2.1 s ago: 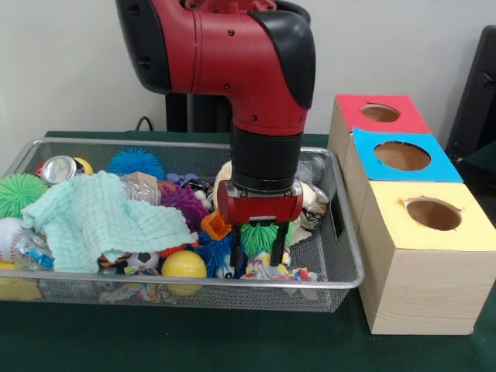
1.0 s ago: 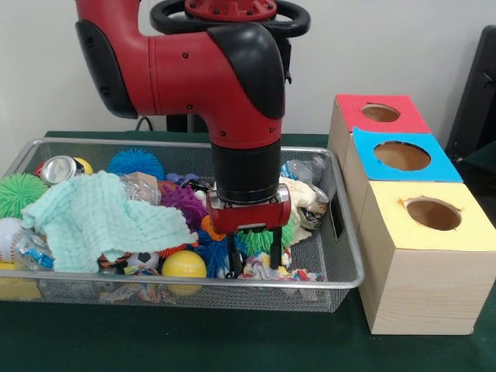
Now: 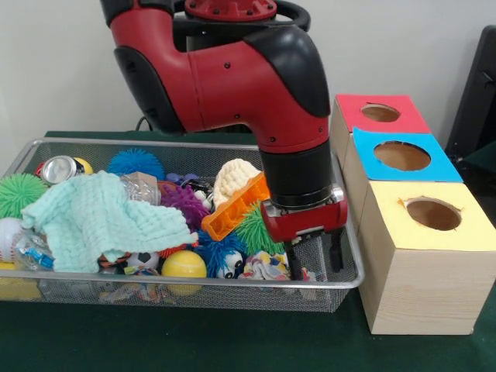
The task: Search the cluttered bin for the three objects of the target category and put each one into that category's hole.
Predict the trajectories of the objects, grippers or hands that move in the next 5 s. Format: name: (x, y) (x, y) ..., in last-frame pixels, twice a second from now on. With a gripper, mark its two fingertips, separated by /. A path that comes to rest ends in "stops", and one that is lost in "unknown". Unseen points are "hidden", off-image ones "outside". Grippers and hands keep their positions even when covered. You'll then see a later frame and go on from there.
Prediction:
crumpled multicolored paper: (277, 277) (278, 277) (278, 277) (278, 277) (278, 277) (278, 276) (274, 275) (271, 275) (272, 274) (273, 266) (276, 240)
green spiky rubber ball: (263, 229) (265, 229) (265, 229) (265, 229) (264, 229) (264, 229) (264, 230) (265, 231) (265, 232) (267, 233) (270, 241)
gripper: (330, 270)/(301, 278) (334, 263)/(305, 271) (334, 264)/(306, 272) (326, 273)/(297, 279) (313, 278)/(284, 283) (297, 279)/(268, 284) (278, 271)/(249, 276) (274, 268)/(250, 272) (265, 270)/(265, 270) (265, 262)/(265, 262) (266, 228)/(266, 228)

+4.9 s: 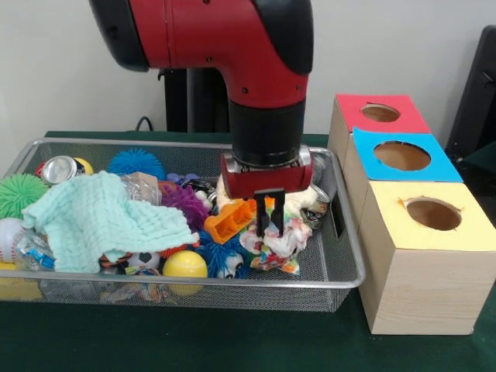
crumpled multicolored paper: (275, 244) (277, 224) (307, 187) (353, 160) (378, 159) (396, 160) (391, 170) (400, 181) (418, 183) (437, 184) (446, 190)
green spiky rubber ball: (270, 239) (274, 249) (275, 254) stops
gripper: (267, 238)/(267, 238) (267, 205)/(267, 205) (295, 176)/(295, 176) (337, 152)/(337, 152) (374, 146)/(374, 146) (388, 153)/(388, 153) (381, 169)/(381, 169) (393, 183)/(393, 183) (413, 183)/(413, 183) (443, 182)/(443, 182) (455, 196)/(455, 196)

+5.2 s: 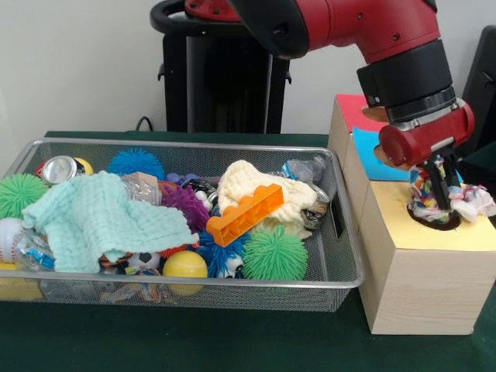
crumpled multicolored paper: (447, 194) (433, 198) (428, 201) (424, 201) (420, 199) (419, 196) (423, 191) (438, 195) (435, 187) stops
gripper: (451, 204)/(451, 204) (423, 218)/(423, 218) (410, 225)/(410, 225) (401, 228)/(401, 228) (395, 224)/(395, 224) (387, 220)/(387, 220) (409, 213)/(409, 213) (432, 199)/(432, 199) (425, 185)/(425, 185) (426, 183)/(426, 183) (434, 194)/(434, 194)

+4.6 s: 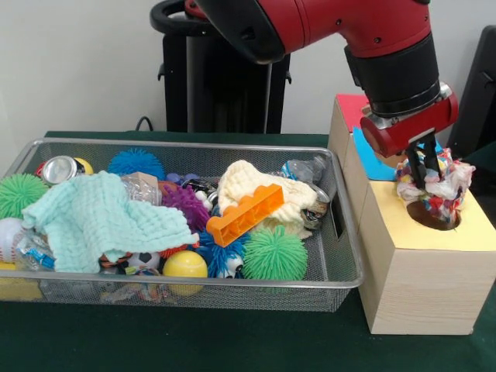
crumpled multicolored paper: (436, 185) (440, 186) (444, 191) (430, 192) (431, 192) (443, 197) (438, 199) (430, 197) stops
gripper: (427, 184)/(427, 184) (436, 197)/(436, 197) (441, 206)/(441, 206) (424, 205)/(424, 205) (424, 206)/(424, 206) (440, 216)/(440, 216) (429, 222)/(429, 222) (422, 218)/(422, 218) stops

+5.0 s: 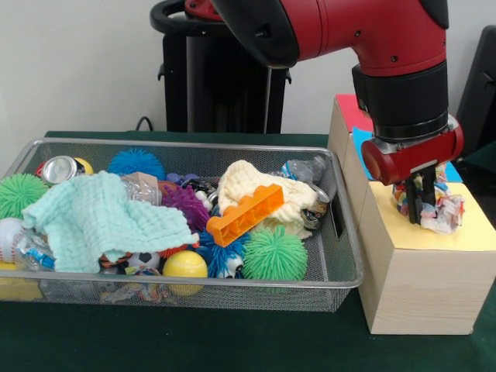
gripper: (420, 220)/(420, 220) (423, 213)/(423, 213) (434, 209)/(434, 209) (431, 209)/(431, 209) (429, 213)/(429, 213) (422, 218)/(422, 218) (422, 224)/(422, 224) (424, 223)/(419, 225) (434, 222)/(415, 229) (434, 221)/(415, 229) (437, 218)/(417, 225)

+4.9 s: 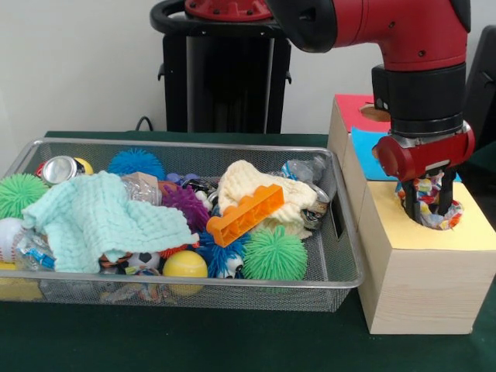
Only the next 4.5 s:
gripper: (437, 218)/(416, 225) (437, 217)/(417, 225) (437, 214)/(416, 221) (437, 213)/(416, 221) (437, 213)/(416, 221) (429, 214)/(420, 217) (413, 211)/(413, 211) (411, 211)/(411, 211) (409, 218)/(409, 218) (417, 210)/(417, 210)

